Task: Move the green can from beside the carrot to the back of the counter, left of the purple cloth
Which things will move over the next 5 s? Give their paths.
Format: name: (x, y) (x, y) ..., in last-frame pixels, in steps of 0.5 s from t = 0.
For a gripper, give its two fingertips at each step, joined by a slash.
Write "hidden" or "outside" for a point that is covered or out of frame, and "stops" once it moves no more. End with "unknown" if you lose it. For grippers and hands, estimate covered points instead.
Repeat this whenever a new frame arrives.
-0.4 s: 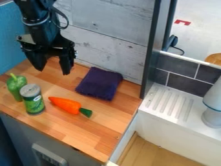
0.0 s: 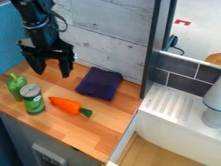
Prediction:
green can: (33, 99) (33, 99) (33, 99) (33, 99) (33, 99) (34, 99) (36, 99) (38, 98) (41, 91) (57, 70) (66, 63)
black robot gripper: (40, 74)/(66, 77) (28, 77)/(52, 80) (16, 79)/(38, 82) (11, 84)/(32, 87) (11, 91)/(32, 94) (14, 94)/(34, 97) (18, 96)/(38, 99) (22, 97)/(41, 99) (25, 90)/(43, 92) (40, 68)/(60, 71) (52, 60)/(71, 61)

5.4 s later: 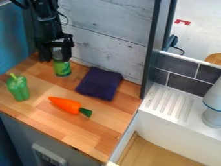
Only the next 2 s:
green can: (61, 63) (66, 60) (67, 64) (67, 66) (67, 67)
black robot gripper: (48, 62)/(66, 62) (54, 58)/(70, 58) (54, 62)/(71, 62) (52, 54)/(71, 53) (41, 28)/(63, 29)

